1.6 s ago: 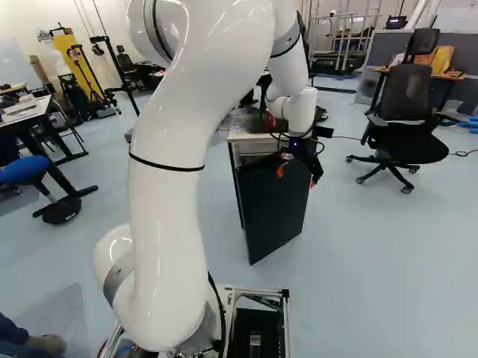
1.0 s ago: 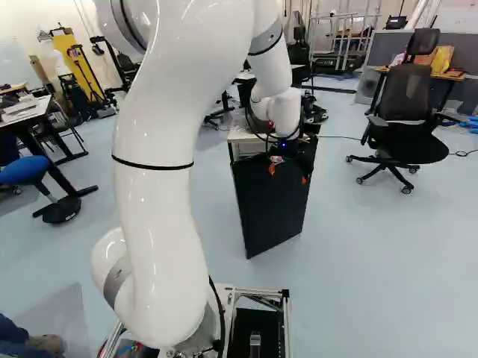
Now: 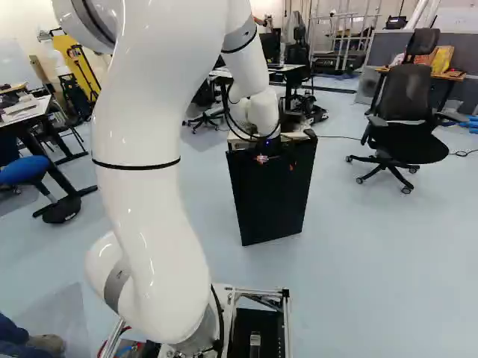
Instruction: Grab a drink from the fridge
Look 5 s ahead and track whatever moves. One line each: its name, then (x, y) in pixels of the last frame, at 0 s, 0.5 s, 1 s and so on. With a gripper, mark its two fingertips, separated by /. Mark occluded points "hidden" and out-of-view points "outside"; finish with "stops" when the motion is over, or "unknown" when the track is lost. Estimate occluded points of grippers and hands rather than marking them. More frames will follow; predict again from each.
gripper: (261, 164)/(291, 171) (255, 159)/(285, 165) (250, 156)/(280, 162) (248, 153)/(277, 159) (247, 152)/(276, 156) (245, 151)/(275, 156) (243, 149)/(273, 153) (242, 138)/(271, 142) (243, 124)/(273, 129) (248, 114)/(276, 118) (253, 112)/(280, 115)

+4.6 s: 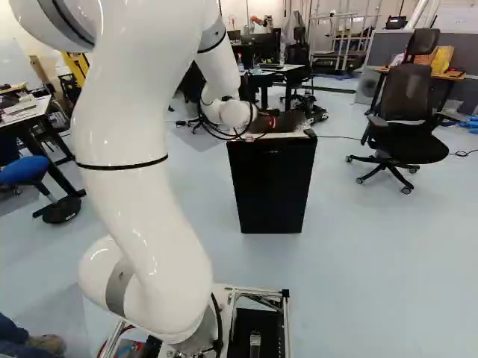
red soda can: (270, 119) (270, 119) (270, 119) (270, 118) (270, 116) (270, 114) (270, 111) (269, 109) (265, 110) (258, 114) (248, 121)
gripper: (249, 112)/(277, 116) (254, 112)/(281, 115) (261, 116)/(285, 119) (263, 115)/(283, 117) (264, 114)/(280, 116) (265, 113)/(278, 114) (265, 110)/(277, 111) (264, 108)/(276, 109) (260, 108)/(273, 110) (253, 112)/(267, 114) (241, 120)/(257, 122)

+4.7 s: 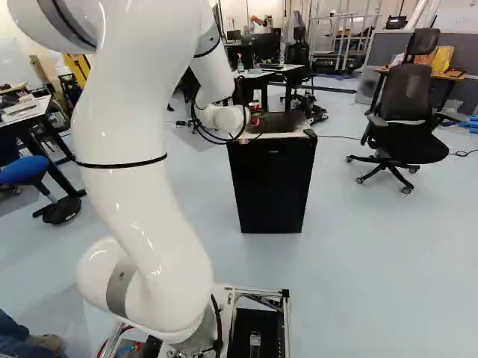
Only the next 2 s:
red soda can: (255, 116) (243, 125) (232, 137) (225, 149) (222, 156)
gripper: (249, 115)/(264, 116) (237, 124)/(252, 126) (225, 135)/(242, 137) (217, 148)/(235, 150) (214, 154)/(232, 157)

